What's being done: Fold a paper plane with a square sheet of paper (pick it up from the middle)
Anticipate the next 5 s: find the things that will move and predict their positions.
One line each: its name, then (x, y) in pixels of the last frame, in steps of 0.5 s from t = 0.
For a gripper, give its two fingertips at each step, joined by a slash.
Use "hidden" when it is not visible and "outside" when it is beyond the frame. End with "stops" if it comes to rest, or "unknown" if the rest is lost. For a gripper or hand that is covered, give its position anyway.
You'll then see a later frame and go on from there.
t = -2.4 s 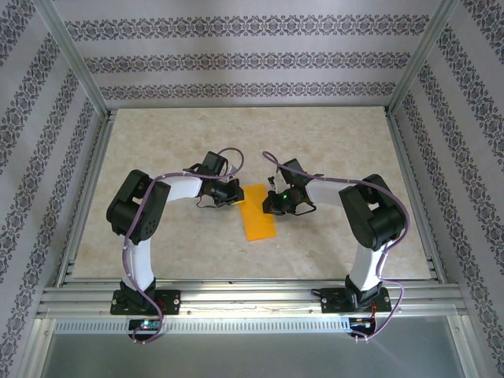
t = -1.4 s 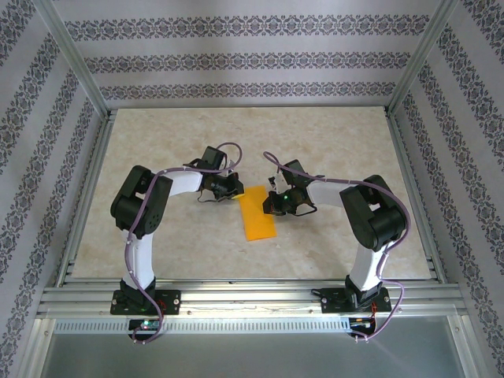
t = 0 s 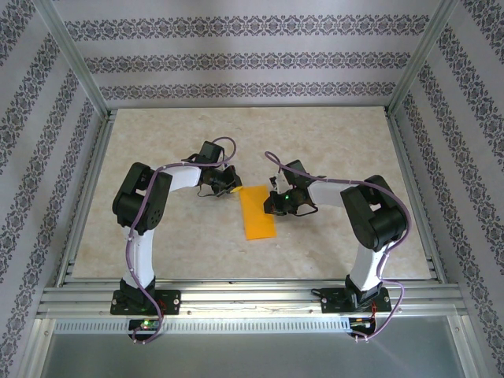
robot's left gripper: (240, 186)/(240, 186) (234, 180)/(234, 180) (248, 203)/(248, 203) (246, 210)/(246, 210) (249, 208)/(249, 208) (250, 222)/(250, 222) (253, 210)/(253, 210) (253, 195)/(254, 195) (252, 200)/(253, 200) stops
robot's right gripper: (266, 212)/(266, 212) (267, 213)/(267, 213) (267, 213)/(267, 213) (267, 213)/(267, 213) (267, 213)/(267, 213) (267, 213)/(267, 213) (271, 212)/(273, 213) (281, 216)/(286, 218) (278, 229)/(285, 233) stops

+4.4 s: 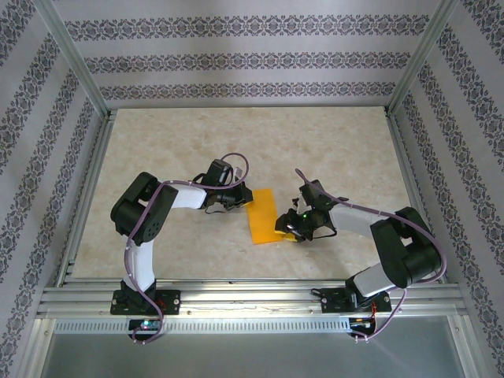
robot's left gripper: (252, 200)/(253, 199) (252, 199)/(252, 199) (252, 200)/(252, 199) (255, 199)/(255, 199) (253, 190)/(261, 189) (261, 216)/(270, 222) (266, 234)/(276, 248) (267, 231)/(275, 243) (269, 234)/(270, 235) (263, 227)/(263, 227) (266, 226)/(266, 226)
robot's right gripper: (276, 231)/(283, 236) (275, 232)/(283, 237) (273, 231)/(280, 235) (271, 221)/(277, 227) (271, 214)/(273, 216) (269, 211)/(272, 214) (269, 209)/(272, 213) (269, 210)/(272, 213) (270, 210)/(273, 214) (283, 204)/(288, 209) (288, 216)/(291, 218)

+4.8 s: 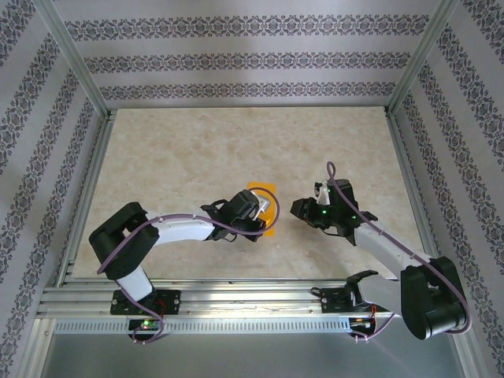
robot's left gripper: (263, 228)/(263, 228) (266, 222)/(266, 222) (266, 223)/(266, 223) (264, 222)/(266, 223) (265, 220)/(267, 221) (266, 220)/(267, 220) (266, 218)/(266, 218) (261, 215)/(261, 215) (259, 214)/(259, 214) stops
robot's right gripper: (290, 209)/(295, 213) (280, 227)/(281, 228) (274, 224)/(274, 224) (272, 224)/(272, 224) (270, 224)/(270, 224) (270, 224)/(270, 224) (276, 228)/(276, 228) (280, 227)/(280, 227) stops

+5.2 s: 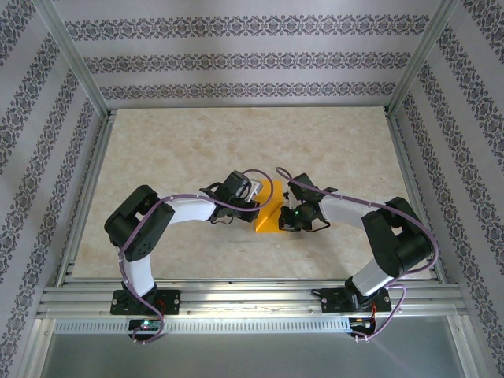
robot's right gripper: (281, 228)/(281, 228) (275, 222)/(275, 223) (277, 225)/(277, 225) (277, 226)/(277, 226) (277, 226)/(277, 226) (277, 225)/(278, 225) (275, 224)/(278, 224) (269, 222)/(271, 223) (271, 226)/(272, 226) stops

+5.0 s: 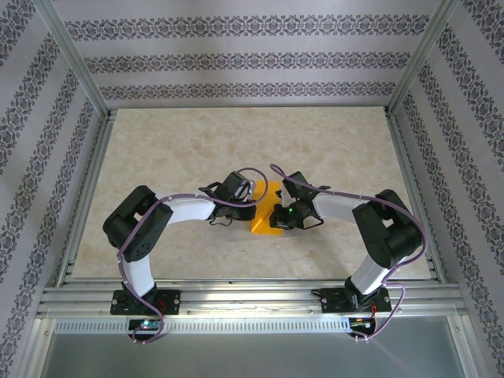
robot's right gripper: (271, 226)/(273, 226) (272, 226)/(273, 227) (272, 226)/(273, 226) (273, 226)/(274, 226) (273, 226)/(274, 226) (273, 226)/(274, 226) (273, 226)/(274, 226) (274, 224)/(275, 225) (270, 211)/(270, 212) (263, 213)/(263, 213) (262, 211)/(262, 211)

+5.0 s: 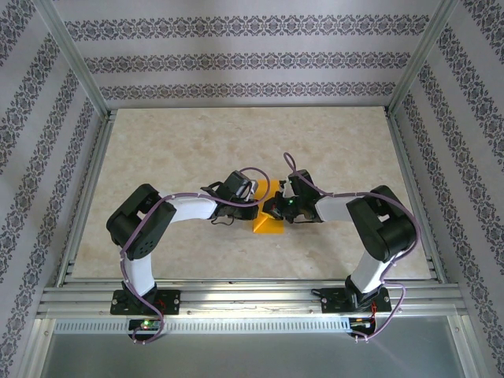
robot's left gripper: (255, 213)/(255, 213) (256, 213)/(256, 213) (257, 213)/(257, 213) (258, 213)/(258, 213) (258, 213)/(258, 213) (258, 213)/(258, 213) (258, 213)/(258, 213) (253, 210)/(260, 211) (264, 213)/(265, 213) (272, 218)/(273, 218) (271, 223)/(272, 223)
robot's right gripper: (262, 211)/(262, 211) (266, 216)/(266, 216) (269, 207)/(269, 207) (274, 205)/(274, 205) (280, 206)/(280, 206) (274, 197)/(274, 197) (270, 208)/(270, 208) (274, 211)/(274, 211) stops

